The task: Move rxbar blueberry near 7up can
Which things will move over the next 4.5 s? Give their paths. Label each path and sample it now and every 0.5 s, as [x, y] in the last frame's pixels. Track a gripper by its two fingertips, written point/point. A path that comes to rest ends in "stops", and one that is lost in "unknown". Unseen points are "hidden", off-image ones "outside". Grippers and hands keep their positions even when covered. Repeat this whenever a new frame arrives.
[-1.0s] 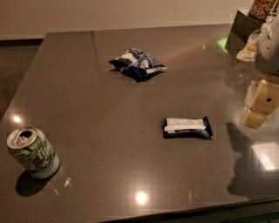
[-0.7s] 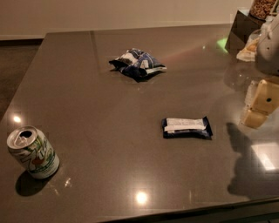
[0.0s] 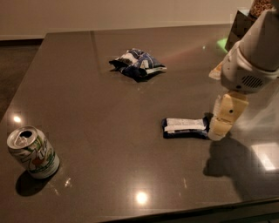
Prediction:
blue and white snack bar: [187, 128] [187, 128] [187, 128] [187, 127] [186, 125] [180, 125] [159, 126] [135, 128] [109, 137] [100, 150]
robot gripper: [214, 138]/[211, 76] [203, 143]/[199, 84] [196, 146]/[191, 91] [192, 141]/[188, 102] [189, 133]/[186, 115] [182, 133]/[179, 115] [162, 133]/[159, 115] [139, 136]/[134, 117] [115, 145]/[110, 125] [106, 158]/[100, 138]

